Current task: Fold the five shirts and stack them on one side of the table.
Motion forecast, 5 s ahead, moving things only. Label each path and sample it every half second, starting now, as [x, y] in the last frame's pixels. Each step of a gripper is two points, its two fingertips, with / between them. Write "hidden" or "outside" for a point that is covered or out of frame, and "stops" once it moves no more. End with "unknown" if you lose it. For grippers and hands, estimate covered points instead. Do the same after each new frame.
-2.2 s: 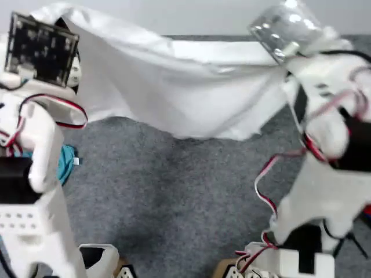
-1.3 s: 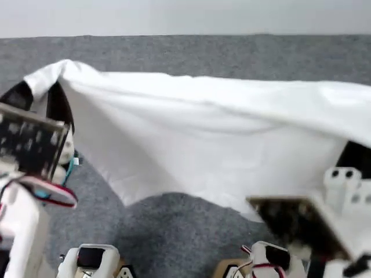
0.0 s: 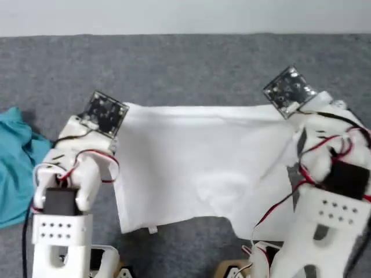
white printed T-shirt: [209, 164] [206, 163] [206, 152] [208, 141] [209, 137] [209, 143] [210, 147] [212, 153] [214, 160] [215, 164] [216, 167]
left gripper: [110, 122]/[117, 123] [119, 117]/[124, 119] [130, 87]/[135, 89] [137, 78]/[141, 79] [136, 81]/[141, 82] [129, 101]/[132, 103] [126, 118]/[129, 120] [124, 136]/[128, 137] [124, 161]/[128, 163] [125, 180]/[129, 181] [126, 192]/[129, 193]
right gripper: [303, 123]/[310, 118] [281, 116]/[286, 113] [278, 93]/[283, 89] [270, 78]/[275, 75] [264, 82]/[270, 79] [271, 95]/[276, 93] [276, 105]/[280, 103] [279, 122]/[284, 121] [278, 154]/[283, 153] [279, 178]/[283, 178] [279, 193]/[283, 193]

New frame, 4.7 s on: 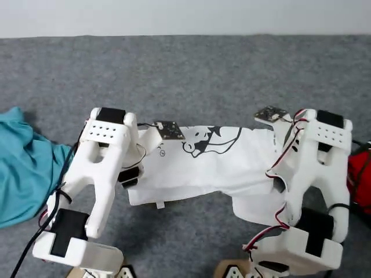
left gripper: [126, 188]/[129, 189] [126, 195]/[129, 196] [125, 209]/[129, 209] [117, 191]/[124, 192] [110, 173]/[118, 175] [102, 155]/[112, 158] [98, 155]/[109, 157] [94, 155]/[105, 156] [92, 156]/[103, 158] [93, 159]/[103, 161] [96, 159]/[106, 161]
right gripper: [279, 188]/[283, 188] [279, 197]/[283, 196] [285, 201]/[290, 201] [283, 189]/[291, 189] [281, 176]/[292, 176] [279, 164]/[293, 164] [273, 160]/[286, 159] [267, 155]/[280, 154] [264, 152]/[273, 150] [267, 149]/[272, 148] [273, 145]/[278, 145]

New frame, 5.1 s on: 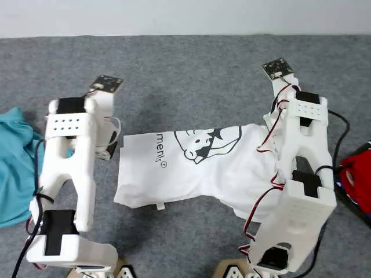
white printed T-shirt: [213, 167] [215, 164] [219, 161] [222, 158] [224, 157] [225, 157] [225, 158] [225, 158] [225, 158] [226, 159] [228, 161]
left gripper: [97, 159]/[108, 161] [108, 159]/[118, 162] [108, 159]/[118, 162] [108, 159]/[118, 162] [108, 159]/[118, 162] [108, 159]/[119, 162] [107, 159]/[117, 162] [99, 159]/[109, 161] [94, 161]/[104, 162] stops
right gripper: [274, 144]/[279, 144] [277, 141]/[281, 141] [283, 136]/[288, 136] [282, 130]/[292, 131] [283, 128]/[295, 129] [290, 129]/[302, 131] [290, 143]/[302, 146] [277, 180]/[290, 182] [274, 201]/[288, 203] [281, 206]/[294, 210] [287, 215]/[298, 219]

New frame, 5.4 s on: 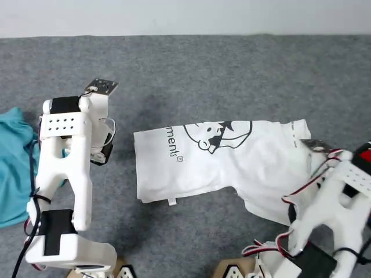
white printed T-shirt: [230, 163] [230, 163] [230, 163] [230, 163] [230, 163] [228, 161] [225, 159] stops
right gripper: [292, 222]/[302, 226] [287, 223]/[298, 227] [282, 220]/[292, 224] [282, 219]/[290, 222] [284, 216]/[289, 218] [285, 203]/[290, 205] [285, 179]/[289, 180] [285, 162]/[291, 163] [289, 151]/[301, 153] [299, 165]/[311, 169] [285, 189]/[298, 191]

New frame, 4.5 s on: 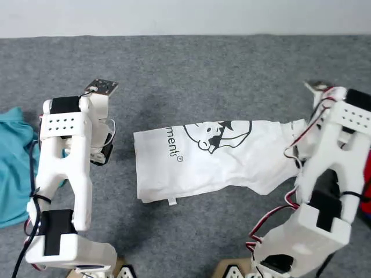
left gripper: [93, 164]/[104, 166] [96, 164]/[107, 166] [103, 164]/[113, 166] [107, 163]/[117, 166] [107, 163]/[117, 166] [107, 163]/[117, 166] [107, 163]/[117, 166] [107, 163]/[117, 166] [111, 163]/[121, 167] [114, 163]/[124, 167] [117, 163]/[126, 167]
right gripper: [299, 165]/[311, 169] [285, 189]/[298, 191] [275, 191]/[287, 193] [266, 171]/[273, 171] [253, 156]/[258, 155] [239, 145]/[251, 142] [261, 153]/[274, 152] [248, 156]/[260, 154] [241, 162]/[253, 160] [235, 168]/[247, 165] [231, 169]/[243, 166]

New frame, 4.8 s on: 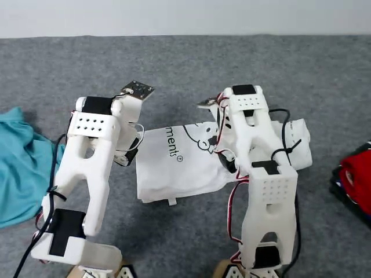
left gripper: [117, 163]/[126, 167] [117, 163]/[126, 167] [117, 163]/[126, 167] [117, 163]/[126, 167] [117, 163]/[126, 167] [117, 161]/[127, 164] [117, 157]/[127, 161] [117, 153]/[127, 157] [98, 154]/[108, 156] [21, 182]/[30, 178] [8, 193]/[16, 187]
right gripper: [231, 172]/[243, 169] [232, 165]/[243, 162] [232, 158]/[244, 155] [241, 161]/[252, 159] [249, 165]/[261, 164] [261, 166]/[272, 166] [273, 166]/[284, 167] [285, 166]/[296, 169] [275, 150]/[287, 151] [191, 145]/[203, 141] [139, 156]/[151, 149]

